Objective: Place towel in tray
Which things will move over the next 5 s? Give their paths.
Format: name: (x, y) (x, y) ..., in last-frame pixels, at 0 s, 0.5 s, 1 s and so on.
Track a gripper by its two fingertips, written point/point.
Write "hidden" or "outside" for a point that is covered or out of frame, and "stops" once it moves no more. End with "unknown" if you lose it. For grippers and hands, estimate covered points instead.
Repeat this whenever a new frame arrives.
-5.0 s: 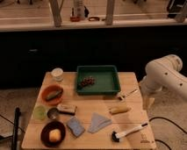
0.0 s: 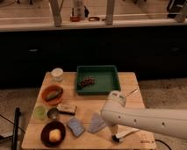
robot's right gripper: (114, 134)/(102, 113) (109, 135)/(98, 115) (107, 136)/(96, 116) (106, 137)/(96, 118) (106, 137)/(96, 119) (104, 133)/(98, 122) (104, 132)/(99, 123) (104, 132)/(99, 123) (102, 128)/(101, 126) (101, 127)/(101, 126) (101, 126)/(100, 124)

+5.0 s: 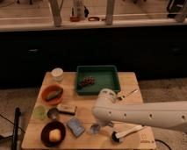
grey-blue towel: (100, 125) (99, 121) (99, 117) (98, 113) (98, 109) (97, 105) (96, 101) (96, 97) (95, 93) (95, 89) (94, 85)
robot's right gripper: (101, 126)/(100, 124) (101, 124)/(100, 123) (100, 122)/(99, 120) (101, 119)/(100, 118) (101, 115)/(100, 114) (100, 110)/(99, 109) (99, 105)/(98, 104) (98, 100)/(98, 99) (97, 94)/(96, 93) (95, 89)/(95, 88) (95, 85)/(94, 85)

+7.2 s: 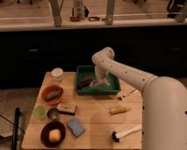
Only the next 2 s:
robot's right gripper: (100, 84)/(99, 83) (101, 84)/(100, 83) (102, 87)/(99, 81) (104, 90)/(98, 76) (105, 89)/(98, 75)

